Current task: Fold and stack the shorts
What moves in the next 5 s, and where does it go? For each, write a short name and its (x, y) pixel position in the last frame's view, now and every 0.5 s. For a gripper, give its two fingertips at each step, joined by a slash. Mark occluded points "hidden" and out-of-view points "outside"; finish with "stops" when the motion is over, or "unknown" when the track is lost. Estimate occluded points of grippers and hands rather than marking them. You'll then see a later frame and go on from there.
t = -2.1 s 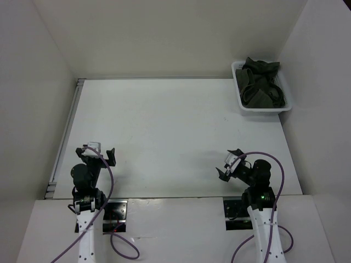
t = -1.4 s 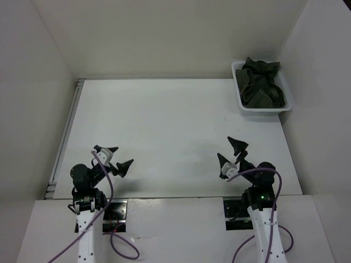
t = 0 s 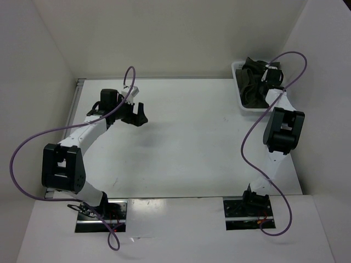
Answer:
dark green shorts: (260, 85) (248, 70) (207, 54) (158, 121) (155, 128) (155, 128) (155, 128) (155, 128) (155, 128) (155, 128) (152, 126)
robot's left gripper: (135, 115)/(148, 120) (133, 113)/(146, 119) (119, 108)/(135, 114) (100, 107)/(118, 111) (102, 137)/(119, 139) (96, 146)/(107, 145) (88, 131)/(100, 128) (94, 149)/(107, 144) (102, 145)/(102, 145) (102, 142)/(102, 142) (100, 130)/(100, 130)
robot's right gripper: (258, 96)/(259, 96) (248, 59)/(249, 59) outside (182, 72)/(193, 71) (184, 118)/(197, 106) (189, 137)/(194, 126) (186, 135)/(192, 124) (189, 139)/(193, 127) (189, 142)/(191, 127) (188, 143)/(188, 139) (185, 129)/(185, 129)

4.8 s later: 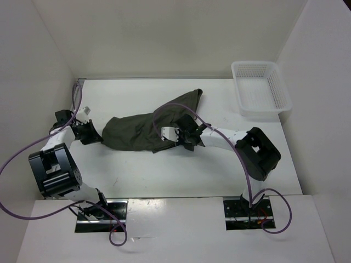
dark green shorts: (155, 127) (145, 123) (146, 105) (143, 119) (150, 119) (149, 119) (149, 119) (149, 119) (148, 120) (145, 121) (145, 121)
robot's left gripper: (103, 139)/(103, 139) (84, 96)/(84, 96) (55, 58)/(55, 58) (85, 74)/(85, 74) (102, 84)/(102, 84) (88, 80)/(103, 79) (122, 134)/(135, 133) (124, 137)/(129, 137) (121, 136)/(121, 136) (98, 117)/(111, 117) (109, 152)/(123, 156)
robot's right gripper: (188, 138)/(188, 138) (187, 91)/(187, 91) (211, 56)/(211, 56) (187, 90)/(187, 90) (188, 90)/(188, 90) (181, 75)/(198, 71) (191, 115)/(207, 109) (185, 129)/(198, 127) (189, 130)/(189, 130) (193, 132)/(193, 132) (194, 132)/(194, 131)

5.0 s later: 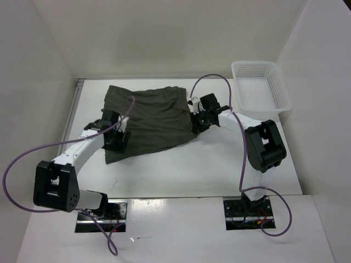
dark green shorts: (145, 121) (150, 122) (160, 132) (158, 139) (158, 140) (158, 140) (159, 139) (158, 139) stops
robot's left gripper: (109, 149)/(123, 152) (112, 161)/(113, 162) (112, 164)/(112, 164) (107, 151)/(120, 154) (112, 118)/(123, 118) (113, 118)/(124, 117) (122, 117)/(122, 117) (110, 128)/(117, 127) (114, 95)/(126, 95) (122, 103)/(132, 103) (128, 102)/(128, 102)
robot's right gripper: (194, 132)/(194, 131) (196, 136)/(196, 136) (204, 146)/(204, 146) (204, 144)/(211, 130) (196, 113)/(208, 108) (196, 110)/(208, 106) (202, 109)/(203, 109) (201, 107)/(201, 107) (196, 108)/(196, 108) stops

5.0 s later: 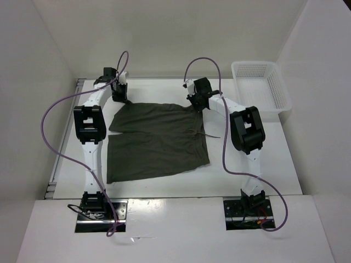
dark green shorts: (156, 141) (160, 133) (161, 150) (164, 156) (164, 157) (165, 157) (164, 155) (157, 131) (156, 127) stops
robot's left gripper: (128, 102)/(128, 102) (112, 90)/(112, 90) (112, 145)/(112, 145) (115, 157)/(119, 158) (112, 154)/(120, 155) (117, 139)/(128, 139) (129, 140)/(129, 140) (115, 114)/(115, 114) (105, 116)/(115, 114) (111, 141)/(120, 139) (120, 143)/(120, 143)
robot's right gripper: (196, 108)/(196, 108) (199, 95)/(200, 95) (207, 134)/(207, 134) (210, 150)/(211, 136) (205, 152)/(210, 137) (203, 126)/(215, 122) (203, 131)/(205, 131) (202, 110)/(204, 110) (199, 106)/(213, 103) (196, 126)/(205, 121) (196, 129)/(200, 127)

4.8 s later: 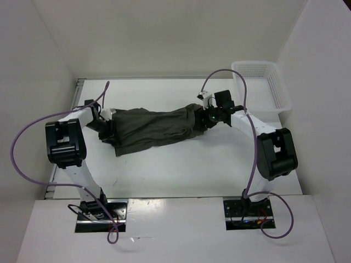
dark green shorts: (156, 127) (156, 127) (155, 116) (159, 118) (160, 119) (161, 119) (160, 125) (158, 132) stops
robot's left gripper: (117, 144)/(121, 143) (116, 124)/(116, 124) (113, 110)/(113, 110) (126, 141)/(126, 141) (121, 139)/(129, 135) (140, 149)/(150, 154) (127, 145)/(138, 150) (115, 132)/(127, 134) (109, 135)/(120, 133) (111, 134)/(122, 133) (118, 136)/(119, 135)
robot's right gripper: (193, 129)/(202, 124) (192, 117)/(192, 117) (188, 89)/(188, 89) (197, 105)/(198, 105) (194, 109)/(206, 102) (193, 108)/(203, 103) (199, 122)/(200, 121) (190, 141)/(199, 134) (197, 145)/(202, 141) (193, 148)/(199, 144) (193, 144)/(193, 144)

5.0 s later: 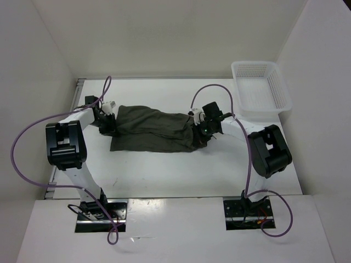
dark green shorts: (157, 131) (160, 129) (163, 126) (161, 129) (159, 135) (159, 138) (159, 139) (159, 138) (157, 135) (153, 129) (151, 126)
robot's left gripper: (118, 136)/(119, 135) (111, 108)/(111, 108) (116, 120)/(116, 120) (121, 136)/(121, 136) (118, 142)/(118, 142) (116, 149)/(117, 149) (106, 135)/(115, 133) (120, 120)/(131, 120) (127, 117)/(130, 117) (121, 108)/(121, 108) (117, 110)/(117, 110)
robot's right gripper: (193, 144)/(193, 144) (192, 115)/(192, 115) (209, 105)/(209, 105) (206, 118)/(206, 118) (213, 143)/(213, 143) (218, 163)/(218, 149) (207, 127)/(211, 116) (186, 131)/(189, 121) (195, 146)/(195, 145) (188, 129)/(188, 129) (188, 137)/(188, 135)

